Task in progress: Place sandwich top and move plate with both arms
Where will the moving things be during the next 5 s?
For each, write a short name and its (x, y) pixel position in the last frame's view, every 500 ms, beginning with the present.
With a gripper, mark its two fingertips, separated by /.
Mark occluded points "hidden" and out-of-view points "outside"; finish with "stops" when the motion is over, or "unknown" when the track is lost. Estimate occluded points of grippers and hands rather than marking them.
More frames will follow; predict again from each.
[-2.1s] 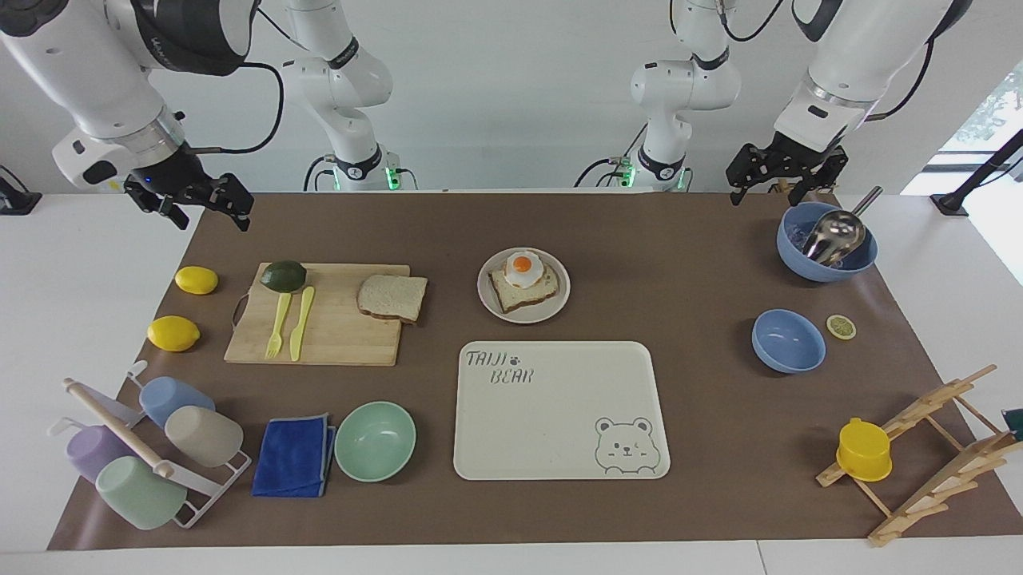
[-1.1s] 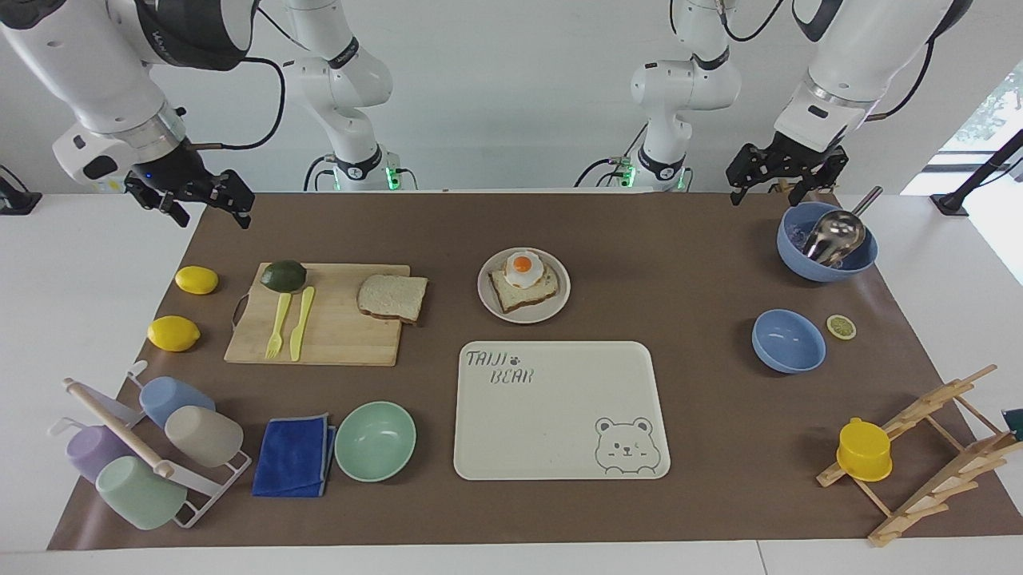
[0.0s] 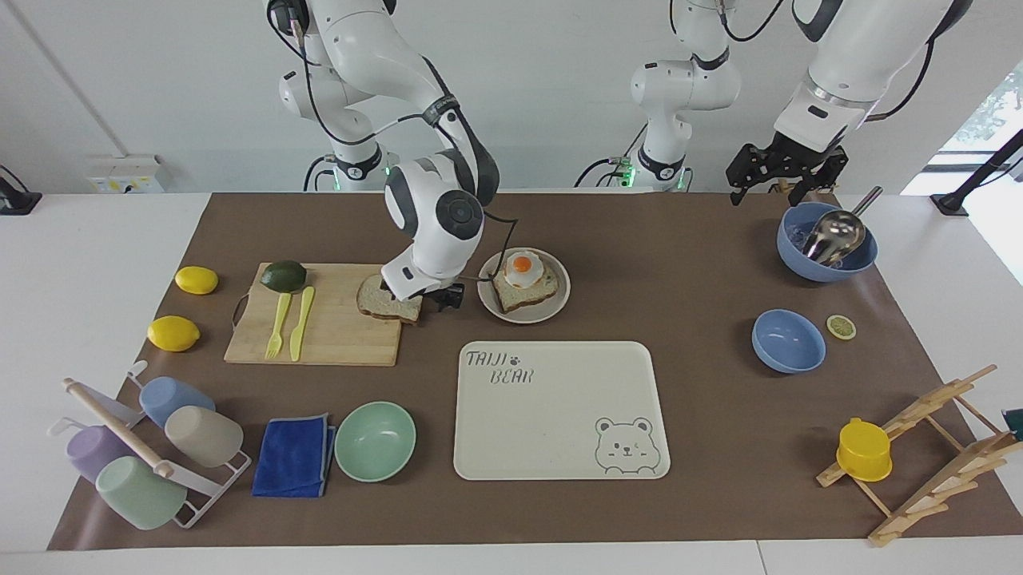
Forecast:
plain bread slice: (392, 297) (392, 297) (392, 297) (392, 297) (394, 293) (435, 285) (502, 274) (511, 279) (517, 277) stops
robot's left gripper: (738, 201)/(792, 200) (738, 201)/(792, 200) (740, 201)/(794, 200) (739, 201)/(793, 201) (738, 201)/(792, 201) (739, 201)/(793, 201) (740, 206)/(793, 205) (748, 207)/(801, 205) (752, 208)/(804, 206) (752, 211)/(804, 209) (728, 227)/(777, 226)
robot's right gripper: (396, 298)/(438, 308) (396, 299)/(433, 308) (397, 296)/(428, 304) (399, 296)/(422, 302) (409, 291)/(414, 293) (455, 264)/(459, 264) (524, 258)/(528, 258) (531, 268)/(535, 268) (536, 260)/(547, 262) (508, 250)/(552, 256) (383, 234)/(435, 242)

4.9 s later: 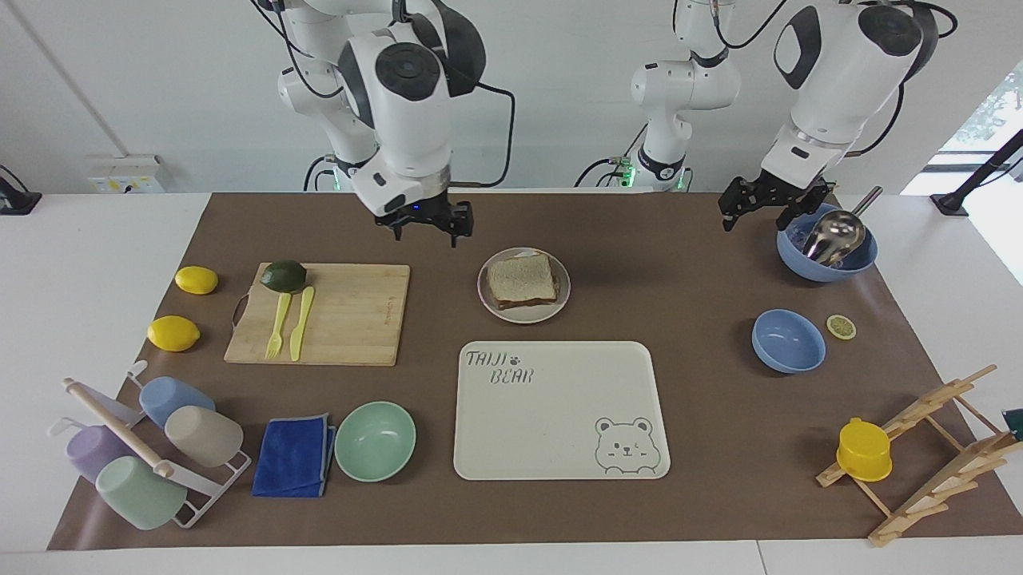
plain bread slice: (521, 278) (521, 278) (521, 278) (521, 278) (521, 278) (521, 278) (522, 283) (523, 287) (540, 314) (564, 370) (564, 410)
round white plate: (524, 286) (524, 286) (524, 286) (524, 286) (524, 286) (524, 286) (527, 290) (527, 292) (545, 318) (568, 372) (566, 413)
bread slice with fried egg: (524, 284) (524, 284) (524, 284) (524, 284) (524, 284) (524, 284) (526, 288) (526, 290) (543, 316) (566, 368) (565, 407)
robot's left gripper: (735, 225)/(785, 223) (661, 238)/(708, 242) (595, 260)/(637, 263) (575, 279)/(610, 278) (565, 283)/(592, 281) (561, 287)/(580, 286) (566, 287)/(568, 287) (567, 289)/(568, 289) (595, 306)/(597, 306) (624, 355)/(626, 355) (616, 400)/(618, 400)
robot's right gripper: (402, 237)/(453, 243) (263, 239)/(317, 246) (240, 229)/(295, 236) (222, 226)/(277, 229) (220, 224)/(275, 227) (198, 220)/(254, 224) stops

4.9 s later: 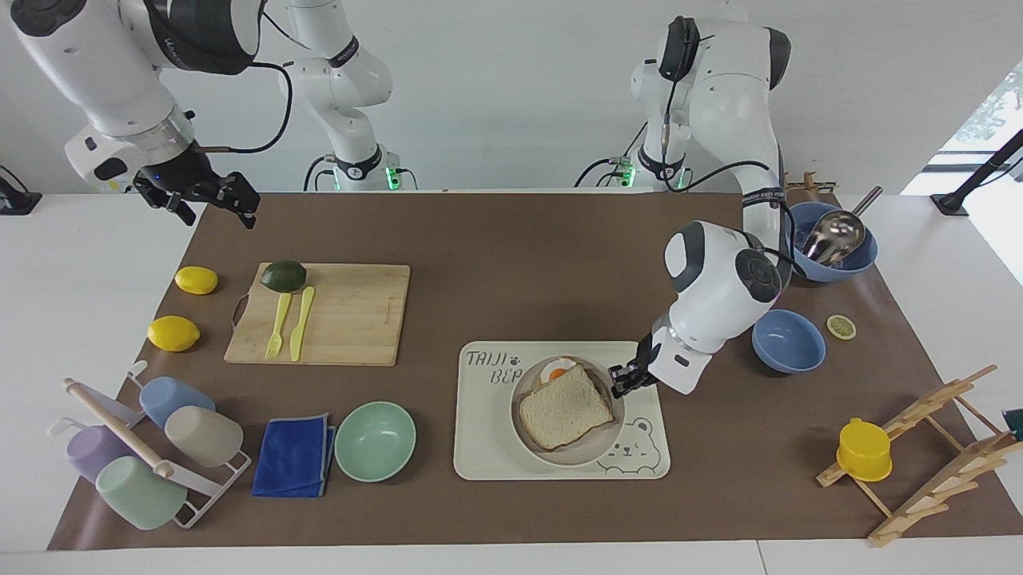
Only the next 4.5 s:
robot's left gripper: (617, 394)/(619, 393) (611, 403)/(613, 402) (610, 398)/(615, 397) (601, 390)/(638, 388) (645, 357)/(690, 356) (706, 315)/(754, 311) (746, 264)/(797, 257) (744, 213)/(795, 207) (733, 214)/(784, 210) (735, 207)/(787, 203)

